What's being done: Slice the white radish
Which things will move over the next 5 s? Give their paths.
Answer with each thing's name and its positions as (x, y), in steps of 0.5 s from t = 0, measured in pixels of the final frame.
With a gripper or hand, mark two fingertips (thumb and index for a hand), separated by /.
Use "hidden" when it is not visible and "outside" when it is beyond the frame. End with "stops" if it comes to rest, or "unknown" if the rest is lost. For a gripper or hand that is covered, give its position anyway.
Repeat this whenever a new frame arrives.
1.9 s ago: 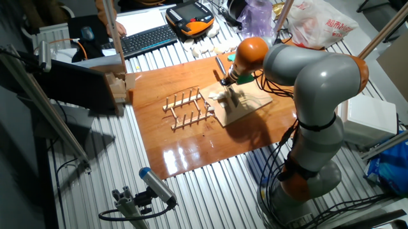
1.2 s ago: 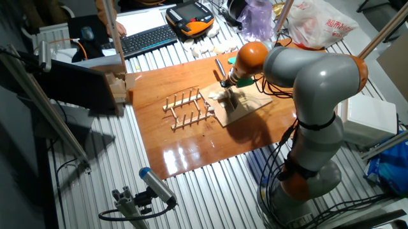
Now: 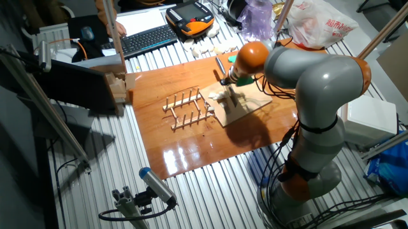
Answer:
steel cleaver: (228, 86) (225, 83) (221, 82) (223, 78) (227, 73) (228, 71) (227, 75) (224, 78) (223, 79) (222, 82) (221, 83)
human hand: (125, 31)/(124, 36) (125, 31)/(124, 36) (125, 31)/(124, 36) (152, 30)/(155, 36) (204, 57)/(210, 64) (219, 70)/(225, 78) (202, 61)/(206, 70) (176, 38)/(180, 46) (146, 23)/(147, 30) (127, 16)/(128, 22) (127, 16)/(127, 22)
gripper: (225, 85)/(226, 85) (223, 83)/(224, 83) (217, 82)/(218, 82) (219, 78)/(220, 78) (224, 73)/(224, 73) (225, 69)/(225, 69) (223, 72)/(224, 72) (221, 77)/(221, 77) (221, 78)/(221, 78) (219, 79)/(220, 79) (216, 83)/(217, 83)

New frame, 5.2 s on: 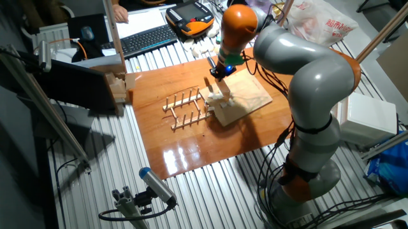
steel cleaver: (221, 82) (220, 82) (218, 81) (217, 81) (208, 83) (202, 87) (199, 89) (196, 92) (196, 95) (196, 97) (195, 99)
gripper: (218, 80)/(218, 80) (219, 80)/(219, 79) (218, 80)/(219, 80) (213, 79)/(213, 79) (204, 83)/(204, 82) (199, 85)/(199, 84) (196, 87)/(196, 87) (195, 90)/(196, 90) (196, 95)/(196, 95) (195, 97)/(195, 97) (193, 98)/(194, 97)

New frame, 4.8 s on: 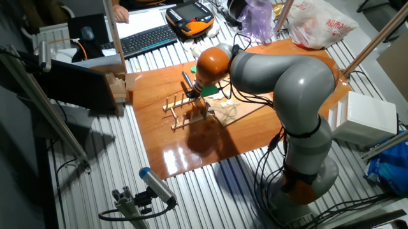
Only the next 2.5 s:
human hand: (127, 17)/(127, 22) (127, 17)/(127, 22) (127, 17)/(127, 22) (132, 15)/(131, 22) (144, 18)/(145, 25) (159, 24)/(163, 31)
gripper: (194, 98)/(195, 98) (192, 98)/(195, 97) (192, 95)/(197, 94) (195, 91)/(199, 90) (203, 87)/(203, 87) (203, 85)/(203, 85)

